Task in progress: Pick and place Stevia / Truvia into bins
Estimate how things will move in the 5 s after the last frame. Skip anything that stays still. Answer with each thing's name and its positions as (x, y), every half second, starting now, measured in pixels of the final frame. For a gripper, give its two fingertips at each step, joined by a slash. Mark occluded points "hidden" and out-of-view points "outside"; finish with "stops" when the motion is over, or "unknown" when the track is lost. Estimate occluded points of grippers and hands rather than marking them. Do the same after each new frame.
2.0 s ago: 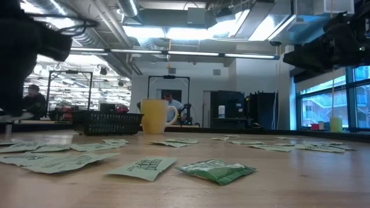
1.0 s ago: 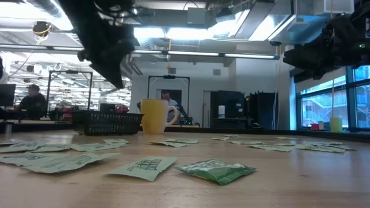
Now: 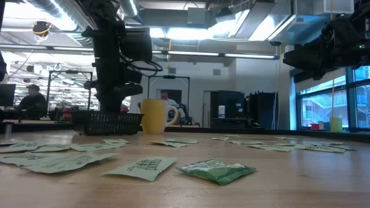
light green Stevia packet: (332, 143) (332, 143) (332, 143) (332, 143) (332, 143) (332, 143) (332, 143) (332, 143) (333, 142) (323, 133) (286, 104)
robot's left gripper: (114, 120)/(114, 120) (119, 109)/(122, 110) (159, 65)/(161, 65) (163, 73)/(166, 73) (164, 77)/(166, 77) (164, 77)/(165, 77) (164, 77)/(165, 77) (164, 77)/(165, 77) (164, 77)/(165, 77) (164, 77)/(165, 77) (199, 58)/(199, 57)
robot's right gripper: (284, 56)/(283, 61) (285, 53)/(284, 58) (288, 62)/(289, 68) (314, 111)/(316, 112) (326, 123)/(328, 124) (326, 127)/(332, 128) (335, 131)/(339, 130) (339, 142)/(344, 140) (346, 146)/(348, 145) (340, 142)/(340, 142) (275, 104)/(275, 104)

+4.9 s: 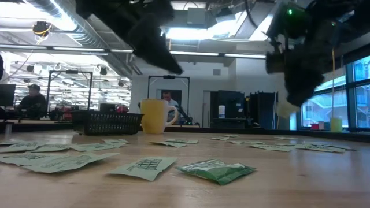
light green Stevia packet: (287, 109) (280, 84) (272, 63) (267, 56) (262, 55) (261, 61) (209, 82) (150, 91) (122, 106) hidden hidden
robot's left gripper: (182, 72)/(182, 72) (245, 51)/(245, 51) (258, 53)/(261, 54) (260, 51)/(262, 52) (260, 52)/(261, 53) (258, 58)/(258, 58) (209, 84)/(209, 84) (144, 90)/(144, 90) (119, 104)/(119, 104) (112, 110)/(113, 112) (116, 104)/(118, 106)
robot's right gripper: (284, 114)/(284, 114) (265, 77)/(264, 77) (267, 75)/(267, 75) (258, 66)/(258, 66) (256, 66)/(255, 66) (266, 76)/(264, 78) (298, 109)/(292, 114) (299, 110)/(294, 114) (299, 109)/(294, 114) (304, 112)/(298, 116) (304, 122)/(304, 121)

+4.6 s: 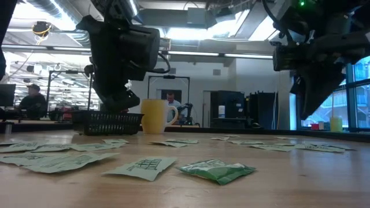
light green Stevia packet: (286, 138) (286, 138) (286, 138) (286, 138) (286, 138) (286, 138) (286, 138) (286, 138) (286, 138) (286, 138) (274, 107)
robot's left gripper: (111, 111)/(113, 113) (120, 101)/(122, 103) (154, 90)/(156, 91) (157, 89)/(159, 90) (157, 89)/(158, 90) (157, 89)/(158, 90) (157, 90)/(158, 91) (157, 90)/(158, 91) (157, 90)/(158, 91) (157, 91)/(158, 91) (194, 71)/(195, 71)
robot's right gripper: (308, 114)/(303, 118) (301, 122)/(302, 120) (286, 120)/(290, 118) (288, 124)/(293, 122) (289, 141)/(293, 138) (291, 141)/(292, 140) (291, 141)/(292, 141) (291, 142)/(293, 141) (290, 141)/(290, 141) (287, 137)/(287, 137) (264, 105)/(264, 105)

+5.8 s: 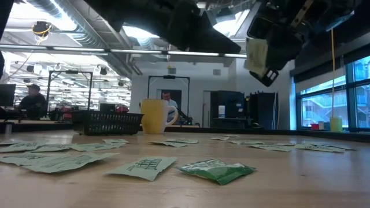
light green Stevia packet: (256, 56) (250, 52) (246, 50) (244, 48) (243, 51) (219, 74) (164, 101) (126, 99) (117, 102) hidden hidden
robot's left gripper: (236, 51)/(238, 51) (238, 45)/(240, 46) (243, 33)/(244, 34) (242, 36)/(242, 37) (241, 40)/(241, 40) (221, 76)/(221, 76) (160, 94)/(160, 94) (129, 92)/(129, 92) (117, 107)/(117, 107) (118, 108)/(118, 110) (115, 89)/(114, 90)
robot's right gripper: (257, 61)/(257, 61) (252, 55)/(252, 55) (246, 52)/(246, 52) (246, 51)/(246, 51) (246, 52)/(245, 53) (250, 63)/(244, 72) (254, 69)/(248, 77) (246, 76)/(242, 83) (246, 74)/(242, 81) (242, 90)/(239, 95) (232, 114)/(231, 120)

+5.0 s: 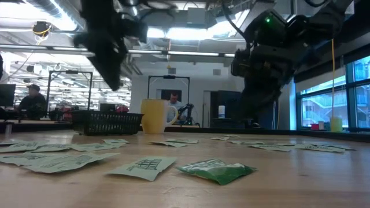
light green Stevia packet: (8, 143) (8, 143) (8, 143) (8, 143) (8, 142) (33, 135) (83, 106) (108, 97) hidden hidden hidden
robot's left gripper: (115, 89)/(114, 90) (48, 77)/(36, 74) (23, 114)/(14, 115) (18, 142)/(12, 144) (15, 147)/(14, 147) (44, 137)/(44, 137) (105, 91)/(105, 91) (115, 93)/(115, 93) (110, 112)/(110, 112) (116, 108)/(117, 110) (120, 107)/(121, 109)
robot's right gripper: (232, 114)/(231, 120) (223, 105)/(222, 110) (219, 100)/(218, 106) (219, 100)/(218, 106) (219, 100)/(219, 106) (219, 100)/(219, 106) (219, 100)/(219, 106) (220, 101)/(219, 107) stops

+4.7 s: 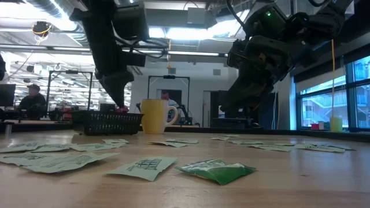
light green Stevia packet: (116, 141) (116, 141) (116, 141) (117, 141) (115, 132) (105, 104) (101, 100) hidden hidden hidden hidden
robot's left gripper: (120, 106)/(121, 107) (138, 102)/(139, 103) (119, 115)/(118, 115) (110, 147)/(106, 149) (104, 142)/(104, 142) (104, 90)/(104, 91) (92, 107)/(93, 107) (102, 102)/(103, 103) (127, 81)/(124, 79) (114, 130)/(108, 131) (108, 149)/(105, 150)

